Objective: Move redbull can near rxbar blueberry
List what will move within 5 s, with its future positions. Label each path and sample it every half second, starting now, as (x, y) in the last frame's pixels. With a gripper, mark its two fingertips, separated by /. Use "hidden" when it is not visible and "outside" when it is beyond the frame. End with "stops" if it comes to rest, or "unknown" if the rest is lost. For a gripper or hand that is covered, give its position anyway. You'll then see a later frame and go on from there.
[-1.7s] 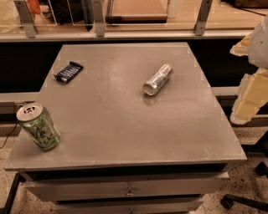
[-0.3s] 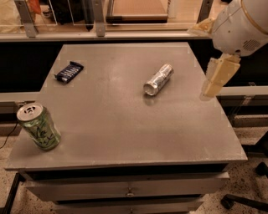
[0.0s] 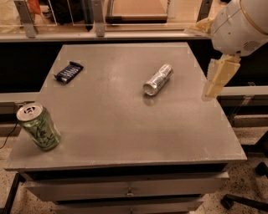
robot gripper: (185, 31)/(206, 99) (167, 36)/(200, 96) (153, 41)/(195, 94) (141, 48)/(190, 92) (136, 49)/(188, 89) (136, 45)/(188, 84) (139, 38)/(190, 72) (144, 40)/(191, 71) (146, 46)/(191, 75) (147, 51)/(191, 79) (145, 57)/(189, 82)

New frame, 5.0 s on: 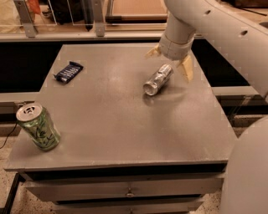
silver redbull can: (158, 80) (158, 80) (155, 79) (154, 77) (153, 76) (150, 73) (138, 65) (122, 59) (109, 57) (96, 58) (90, 59)
robot gripper: (145, 57)/(189, 82) (148, 65)/(178, 83) (152, 71)/(168, 81) (151, 71)/(167, 80) (150, 70)/(166, 80) (146, 66)/(162, 76) (133, 57)/(148, 69) (118, 49)/(132, 63) (105, 48)/(119, 61) (93, 49)/(108, 61) (87, 51)/(102, 62)

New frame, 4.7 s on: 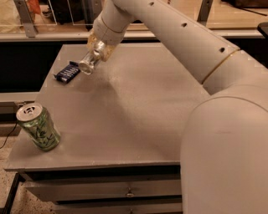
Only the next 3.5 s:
silver redbull can: (92, 58) (89, 60) (87, 62) (85, 63) (86, 65) (86, 66) (89, 71) (87, 70)
robot gripper: (89, 49)/(104, 61) (86, 51)/(101, 63) (84, 54)/(99, 65) (82, 56)/(97, 66) (83, 57)/(99, 67) (83, 58)/(99, 68) (68, 46)/(115, 74) (71, 41)/(117, 70)

